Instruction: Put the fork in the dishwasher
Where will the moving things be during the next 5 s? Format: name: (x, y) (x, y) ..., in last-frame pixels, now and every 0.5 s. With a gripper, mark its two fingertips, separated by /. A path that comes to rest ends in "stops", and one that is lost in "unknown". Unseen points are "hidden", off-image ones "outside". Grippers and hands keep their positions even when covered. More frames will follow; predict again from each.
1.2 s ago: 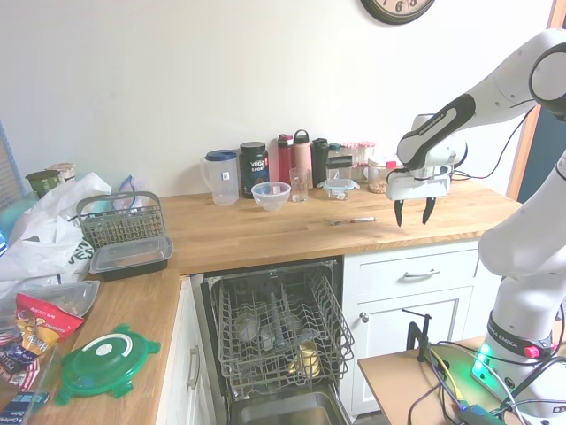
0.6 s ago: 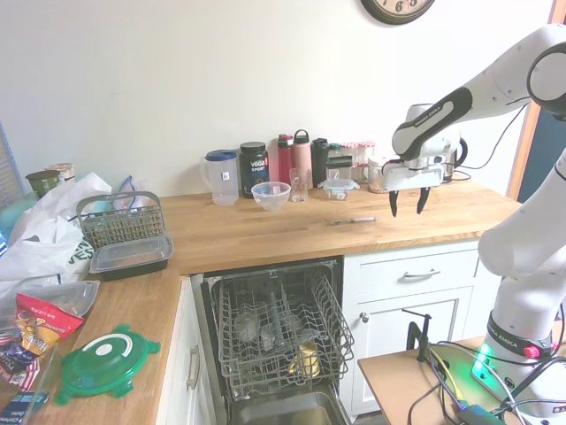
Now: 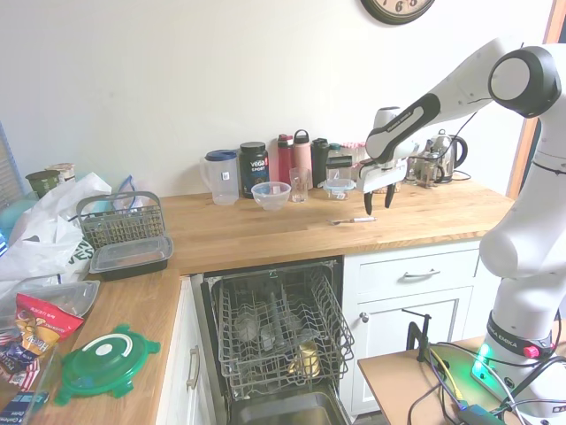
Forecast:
metal fork: (353, 220) (353, 220) (353, 220) (353, 220) (351, 218) (350, 216) (351, 215) (354, 210) (335, 212) (317, 254) (303, 287)
robot gripper: (369, 215)/(386, 208) (364, 218)/(380, 211) (359, 221)/(373, 215) (355, 223)/(366, 218) (357, 222)/(364, 218) (358, 221)/(362, 219) (359, 220)/(363, 218) (361, 216)/(365, 213) (342, 218)/(345, 215) (325, 259)/(327, 255) (311, 292)/(313, 287)

